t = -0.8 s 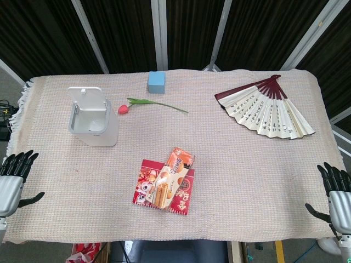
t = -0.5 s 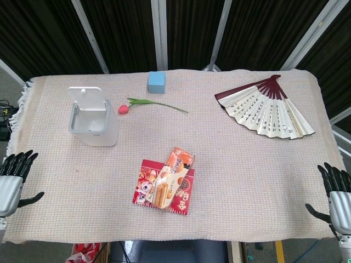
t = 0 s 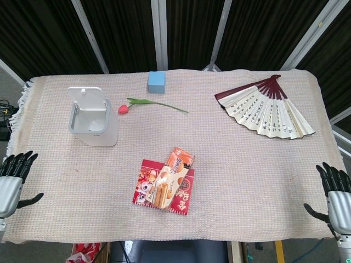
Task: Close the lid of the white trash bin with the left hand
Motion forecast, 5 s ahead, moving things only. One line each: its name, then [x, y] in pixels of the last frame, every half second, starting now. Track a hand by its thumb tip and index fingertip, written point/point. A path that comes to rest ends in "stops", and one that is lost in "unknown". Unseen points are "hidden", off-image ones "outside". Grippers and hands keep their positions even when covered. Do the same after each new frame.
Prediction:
white trash bin lid: [88, 98] [88, 98] [88, 98] [88, 98] [89, 100] [89, 104] [90, 113] [90, 116] stops
left robot hand: [43, 194]/[37, 154] [37, 156]/[35, 126] [53, 115]/[58, 89] [76, 98]/[78, 75] [78, 99]/[83, 85] [80, 104]/[86, 97] [78, 118]/[87, 114] [80, 126]/[89, 122] [80, 128]/[89, 125] [82, 129]/[89, 114] [84, 129]/[89, 102]

